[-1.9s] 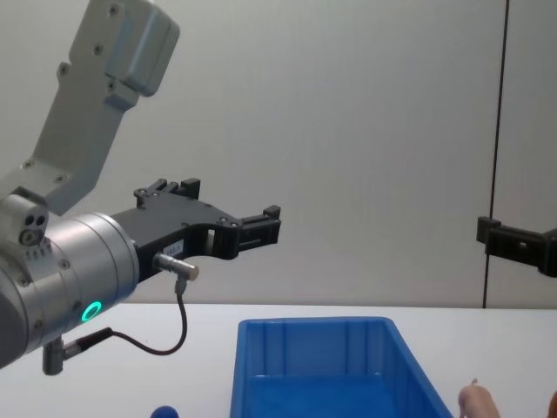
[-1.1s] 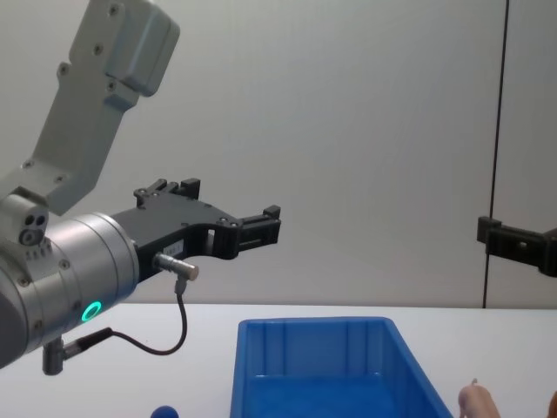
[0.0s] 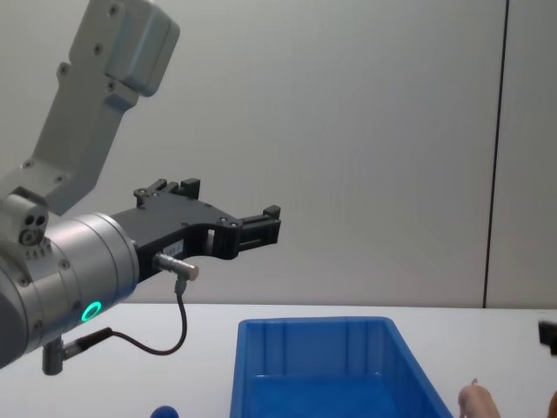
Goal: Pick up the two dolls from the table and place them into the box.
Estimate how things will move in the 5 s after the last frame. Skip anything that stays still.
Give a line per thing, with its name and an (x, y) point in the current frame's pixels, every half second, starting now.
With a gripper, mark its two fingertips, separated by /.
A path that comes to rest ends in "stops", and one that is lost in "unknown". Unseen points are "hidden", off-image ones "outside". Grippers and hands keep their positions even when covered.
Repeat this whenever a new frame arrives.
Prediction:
brown toy animal: (555, 409) (555, 409) (555, 409) (555, 409) (551, 380) (547, 350) (487, 361) (413, 383) (362, 402) (347, 416) (347, 416)
robot's right gripper: (542, 342)/outside outside outside outside outside (550, 376)/outside (486, 294)/(515, 286) (388, 302)/(415, 292) (334, 332)/(384, 309) (359, 330)/(420, 302) (416, 347)/(480, 321)

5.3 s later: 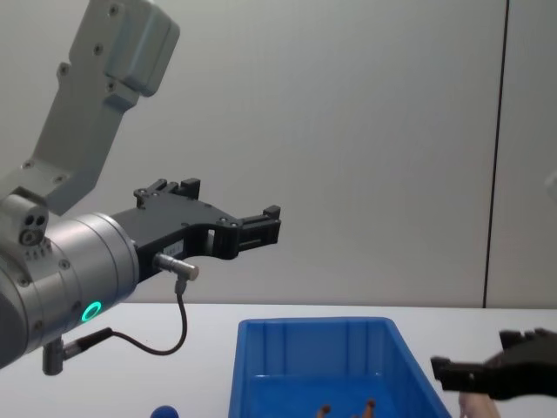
brown toy animal: (347, 416) (347, 416) (347, 416) (347, 416) (347, 416) (345, 416) (342, 416) (339, 416) (338, 416) stops
pink toy pig: (480, 409) (480, 409) (480, 409) (479, 409) (481, 406) (449, 396) (408, 386) (367, 375) (355, 378) (342, 381) (329, 384)
robot's left gripper: (195, 189)/(269, 216) (195, 189)/(269, 216) (195, 189)/(269, 216) (195, 189)/(269, 216) (195, 189)/(269, 216) (195, 189)/(269, 216) (195, 189)/(269, 216) (195, 189)/(269, 216) (195, 189)/(269, 216) (195, 189)/(269, 216) (189, 198)/(263, 227)
robot's right gripper: (436, 377)/(500, 350) outside/(520, 395) outside/(520, 415) outside outside (470, 396)/(494, 386) (424, 323)/(448, 313) (357, 313)/(389, 298) (335, 315)/(393, 288) (384, 312)/(442, 284) (410, 314)/(468, 286)

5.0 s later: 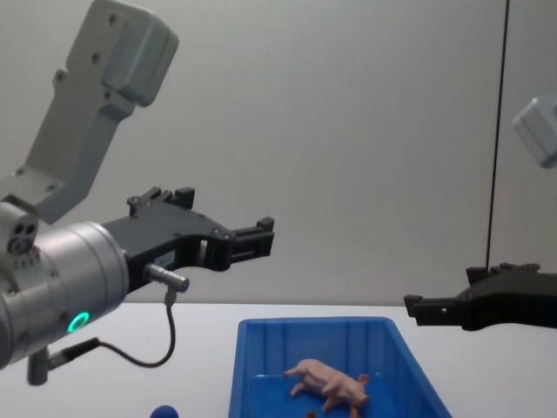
blue toy figure: (164, 416) (164, 416) (164, 416) (164, 416) (163, 416) (162, 416) (162, 410) (167, 382) (172, 354) (211, 368) (250, 382)
robot's left gripper: (189, 198)/(263, 227) (153, 253)/(227, 280) (124, 319)/(194, 347) (119, 376)/(180, 410) (124, 412)/outside outside outside outside (157, 356)/(174, 369) (233, 259)/(247, 268) (284, 209)/(325, 232)
robot's right gripper: (410, 314)/(468, 286) (418, 315)/(476, 287) stops

